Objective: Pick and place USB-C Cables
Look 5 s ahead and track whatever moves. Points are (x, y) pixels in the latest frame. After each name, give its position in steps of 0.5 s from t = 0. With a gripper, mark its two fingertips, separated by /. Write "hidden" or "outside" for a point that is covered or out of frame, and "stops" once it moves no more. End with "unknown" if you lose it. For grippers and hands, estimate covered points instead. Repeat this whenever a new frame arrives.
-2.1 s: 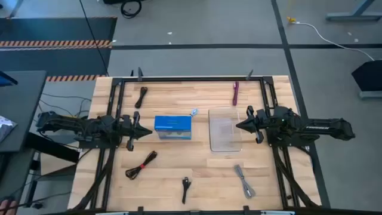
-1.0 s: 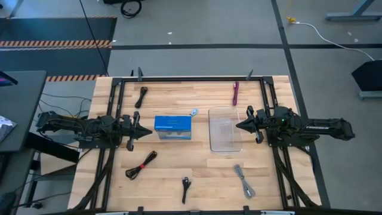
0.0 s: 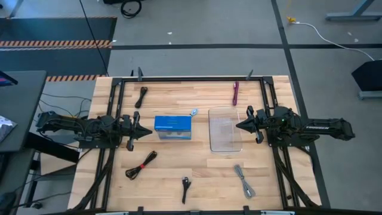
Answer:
robot's left gripper: (152, 132)/(152, 132) (152, 132)/(152, 132) (152, 131)/(152, 132) (151, 126)/(151, 126) (146, 112)/(146, 115) (148, 80)/(152, 86) (161, 83)/(163, 88) (167, 94)/(168, 100) (169, 99)/(170, 106) stops
robot's right gripper: (236, 126)/(236, 125) (236, 126)/(236, 125) (236, 126)/(236, 125) (237, 122)/(237, 122) (248, 105)/(247, 103) (232, 77)/(235, 69) (228, 70)/(236, 67) (234, 83)/(241, 80) (232, 90)/(239, 87) (234, 96)/(241, 93) (233, 98)/(240, 95)

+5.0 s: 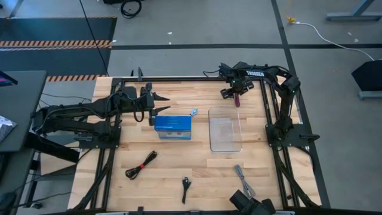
purple coiled cable: (236, 95) (235, 95) (233, 94) (232, 92) (230, 94) (228, 114) (226, 127) (222, 131) (222, 134) stops
robot's right gripper: (233, 98)/(240, 95) (233, 99)/(237, 97) (237, 99)/(237, 99) (237, 91)/(237, 91) (231, 99)/(231, 99) (230, 118)/(230, 118) (230, 130)/(230, 130) (223, 132)/(223, 132) (223, 134)/(227, 133) (222, 133)/(226, 130) (232, 162)/(237, 158)

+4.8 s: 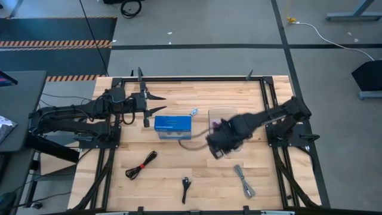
gray coiled cable: (245, 182) (245, 182) (245, 182) (245, 182) (245, 182) (244, 180) (240, 178) (234, 175) (227, 167) (224, 142) (222, 133)
robot's left gripper: (166, 99)/(166, 106) (166, 102)/(166, 109) (167, 111)/(166, 118) (166, 119)/(165, 126) stops
robot's right gripper: (226, 150)/(231, 147) (240, 172)/(245, 169) (243, 180)/(249, 176) (242, 183)/(250, 177) (242, 184)/(249, 178) (245, 181)/(250, 178) (245, 181)/(246, 180) (238, 182)/(239, 182) (221, 165)/(222, 164) (225, 138)/(226, 138) (223, 132)/(224, 132)

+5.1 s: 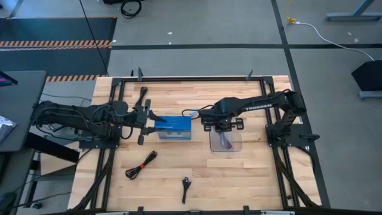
robot's left gripper: (166, 122)/(165, 129) (166, 122)/(165, 129) (166, 122)/(165, 129) (166, 122)/(165, 129) (165, 123)/(164, 130) (156, 107)/(157, 113) (143, 95)/(148, 99) (138, 90)/(143, 93) (137, 95)/(142, 97) (138, 97)/(142, 99) (138, 100)/(142, 102)
robot's right gripper: (221, 131)/(223, 131) (220, 129)/(223, 129) (217, 130)/(223, 129) (196, 132)/(202, 131) (190, 143)/(194, 139) (190, 137)/(192, 131) (191, 126)/(193, 120) (192, 123)/(193, 116) (187, 123)/(188, 116) (185, 116)/(186, 109) (184, 114)/(185, 107)

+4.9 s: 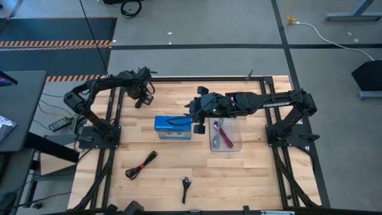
black coiled cable: (141, 97) (141, 98) (141, 96) (146, 84) (151, 83) (158, 92) (161, 97) (162, 97) (163, 98) (167, 101) (181, 105)
robot's left gripper: (137, 99)/(141, 101) (140, 102)/(143, 104) (140, 100)/(141, 101) (141, 93)/(143, 94) (151, 84)/(151, 86) (161, 97)/(161, 99) (164, 101)/(164, 104) (164, 103)/(164, 105) (167, 102)/(167, 105) (170, 106)/(169, 109) (175, 108)/(175, 110)
robot's right gripper: (184, 114)/(185, 107) (184, 113)/(185, 105) (185, 105)/(186, 98) (188, 97)/(189, 91) (174, 94)/(175, 86) (171, 95)/(172, 88) (169, 104)/(170, 96) (165, 102)/(167, 92) (163, 105)/(165, 95) stops

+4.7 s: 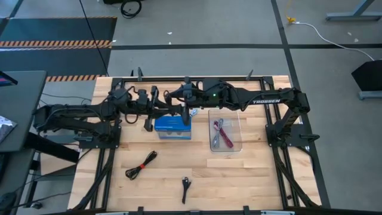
black coiled cable: (169, 103) (188, 106) (208, 109) (224, 116) (227, 131) (222, 125) (220, 124) (220, 125) (221, 126) stops
robot's left gripper: (173, 107)/(173, 110) (175, 105)/(175, 108) (165, 97)/(166, 106) (160, 99)/(161, 107) stops
robot's right gripper: (163, 106)/(165, 95) (165, 100)/(165, 98) (186, 92)/(187, 90) (217, 110)/(219, 109) (223, 129)/(225, 128) (218, 125)/(222, 122) (217, 121)/(222, 116) (219, 127)/(223, 123) (218, 125)/(221, 120) (215, 124)/(218, 120) (217, 128)/(220, 124)

